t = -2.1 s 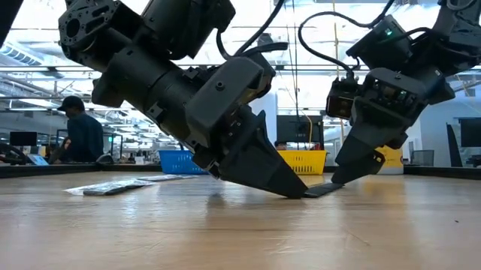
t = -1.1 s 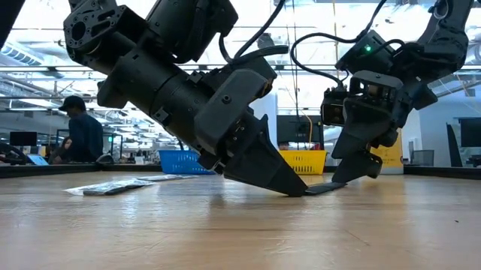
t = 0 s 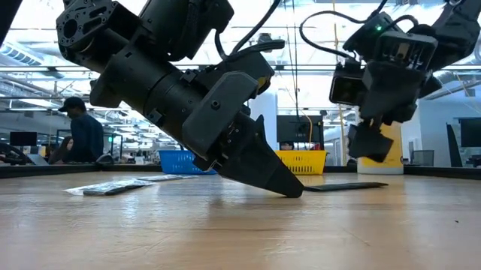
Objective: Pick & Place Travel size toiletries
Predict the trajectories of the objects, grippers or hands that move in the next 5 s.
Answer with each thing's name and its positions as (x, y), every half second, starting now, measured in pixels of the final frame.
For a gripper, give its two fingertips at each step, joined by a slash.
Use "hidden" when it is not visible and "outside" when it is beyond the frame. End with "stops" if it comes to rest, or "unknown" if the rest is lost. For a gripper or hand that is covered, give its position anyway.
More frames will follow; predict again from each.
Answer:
black comb: (344, 187) (345, 187) (342, 189) (340, 190) (337, 190) (313, 189) (316, 189) (328, 191) (330, 190) (338, 185) (349, 181)
robot's left gripper: (284, 210)/(285, 211) (290, 200)/(292, 200) (288, 197)/(290, 197) (315, 157)/(316, 156) (289, 194)/(291, 194) (301, 165)/(302, 165) (299, 192)/(300, 192) (293, 214)/(293, 214) (292, 216)/(292, 216) (299, 209)/(300, 209) (299, 206)/(299, 206)
robot's right gripper: (352, 120)/(343, 156) (371, 162)/(373, 183) (358, 170)/(359, 195) (359, 169)/(351, 187) (377, 173)/(359, 191) (355, 168)/(343, 183) (345, 164)/(341, 191) (322, 184)/(322, 209) (305, 172)/(311, 201) (292, 150)/(296, 183) (313, 184)/(312, 193)

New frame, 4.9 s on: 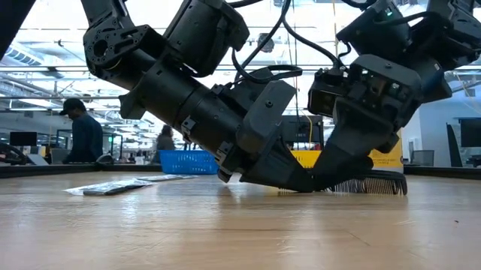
black comb: (345, 181) (360, 155) hidden hidden hidden hidden hidden hidden hidden hidden hidden
plastic-wrapped black comb: (165, 178) (165, 178) (165, 178) (165, 178) (165, 178) (165, 178) (165, 178) (165, 178) (165, 178) (192, 183) (219, 188)
robot's left gripper: (299, 209)/(300, 209) (250, 158)/(250, 158) (205, 144)/(205, 145) (195, 155)/(196, 155) (199, 153)/(199, 153) (198, 155)/(198, 155) (178, 115)/(178, 115) (112, 84)/(112, 84) (166, 145)/(166, 145) (186, 180)/(186, 180) (262, 118)/(262, 118)
robot's right gripper: (310, 179)/(309, 194) (312, 174)/(312, 174) outside outside outside outside outside (291, 11)/(287, 22) (266, 99)/(264, 107) (274, 86)/(271, 94) (283, 92)/(279, 100)

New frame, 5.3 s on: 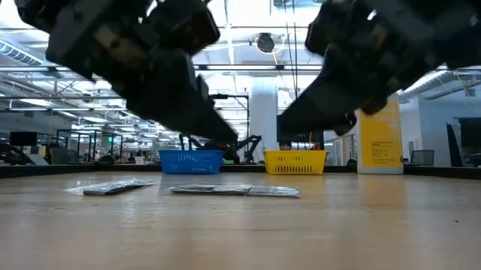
plastic-wrapped black comb: (234, 191) (238, 190) (244, 189) (246, 189) (246, 190) (248, 191) (250, 190) (262, 189) (273, 189) (280, 191) (282, 191)
robot's left gripper: (236, 134)/(236, 134) (239, 209)/(239, 209) (242, 226)/(242, 226) (248, 215)/(248, 215) (241, 160)/(241, 160) (221, 206)/(221, 206) (237, 229)/(237, 229) (240, 226)/(241, 226) (245, 222)/(245, 222) (247, 219)/(247, 219) (255, 211)/(255, 211)
robot's right gripper: (277, 123)/(277, 132) (254, 178)/(262, 196) (264, 191)/(266, 209) (282, 215)/(281, 227) (293, 227)/(291, 236) (276, 204)/(276, 219) (268, 185)/(266, 205) (278, 163)/(271, 187) (265, 140)/(260, 169) (270, 162)/(267, 180) (293, 175)/(299, 195)

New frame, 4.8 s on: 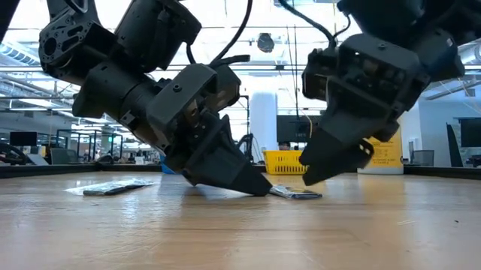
plastic-wrapped black comb: (281, 191) (284, 191) (284, 189) (283, 184) (277, 180) (274, 178) (276, 180) (284, 183) (293, 187) (331, 158) (368, 130)
robot's left gripper: (250, 216)/(250, 216) (257, 210)/(257, 210) (257, 210)/(257, 210) (259, 206)/(259, 206) (267, 195)/(267, 195) (269, 191)/(270, 191) (269, 187)/(269, 187) (267, 191)/(267, 191) (268, 191)/(268, 191) (266, 194)/(266, 194) (260, 203)/(261, 203)
robot's right gripper: (293, 162)/(297, 182) (289, 169)/(295, 192) (283, 162)/(289, 187) (272, 152)/(279, 179) (268, 134)/(272, 166) (266, 130)/(267, 160) (253, 149)/(256, 176) (280, 149)/(283, 165) (277, 174)/(285, 189) (263, 171)/(268, 191) (288, 191)/(288, 192)

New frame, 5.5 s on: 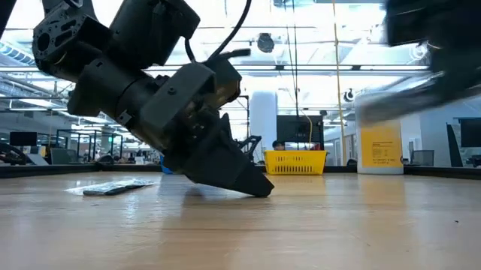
plastic-wrapped black comb: (112, 187) (112, 187) (112, 187) (112, 187) (112, 187) (112, 187) (172, 190) (186, 191) (186, 191) (183, 191) (202, 191)
robot's left gripper: (252, 214)/(252, 214) (252, 212)/(252, 212) (254, 210)/(254, 210) (250, 212)/(249, 212) outside (76, 156)/(75, 156) (251, 85)/(251, 81) (179, 154)/(179, 155) (168, 177)/(168, 177) (198, 120)/(198, 119) (166, 97)/(166, 98)
robot's right gripper: (424, 108)/(423, 108) outside outside outside outside (240, 94)/(234, 112) (304, 53)/(281, 80) (259, 151)/(253, 154) (200, 197)/(205, 186) (232, 229)/(234, 220) (230, 207)/(230, 205)

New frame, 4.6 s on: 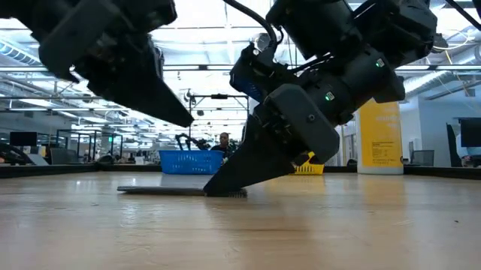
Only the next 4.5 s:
plastic-wrapped black comb: (182, 191) (207, 191) (211, 191) (211, 191) (217, 192) (229, 180) (306, 138) (406, 80) hidden hidden
robot's left gripper: (195, 121)/(194, 121) (155, 89)/(156, 90) (138, 88)/(139, 88) (181, 160)/(182, 161) (217, 216)/(216, 216) (219, 222)/(219, 223) (200, 194)/(200, 194) (191, 170)/(191, 170) (193, 167)/(193, 167) (197, 164)/(197, 164)
robot's right gripper: (233, 228)/(234, 221) (232, 195)/(232, 194) (263, 101)/(263, 101) (236, 148)/(231, 139) (234, 194)/(223, 169) (243, 194)/(234, 169) (271, 185)/(270, 184) outside outside outside

